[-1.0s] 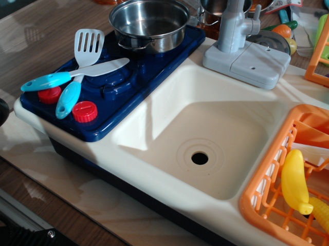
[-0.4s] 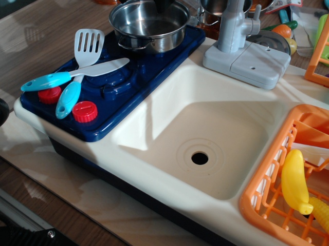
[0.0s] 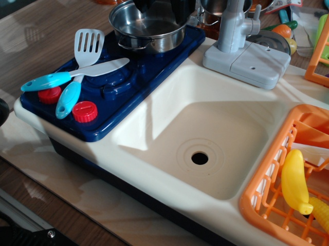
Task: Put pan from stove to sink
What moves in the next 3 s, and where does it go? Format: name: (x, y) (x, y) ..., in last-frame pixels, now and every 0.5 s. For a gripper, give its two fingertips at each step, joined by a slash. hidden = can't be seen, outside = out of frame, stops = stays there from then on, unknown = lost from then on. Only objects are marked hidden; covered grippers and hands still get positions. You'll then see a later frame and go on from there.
silver metal pan: (150, 26) (149, 26) (148, 25) (150, 32) (155, 43) (162, 61) (182, 103)
black robot gripper: (143, 13)/(180, 24) (150, 24)/(179, 37) (158, 35)/(178, 49) (168, 46)/(185, 60) (181, 57)/(196, 69) (195, 73)/(210, 82) (214, 109)/(231, 113)

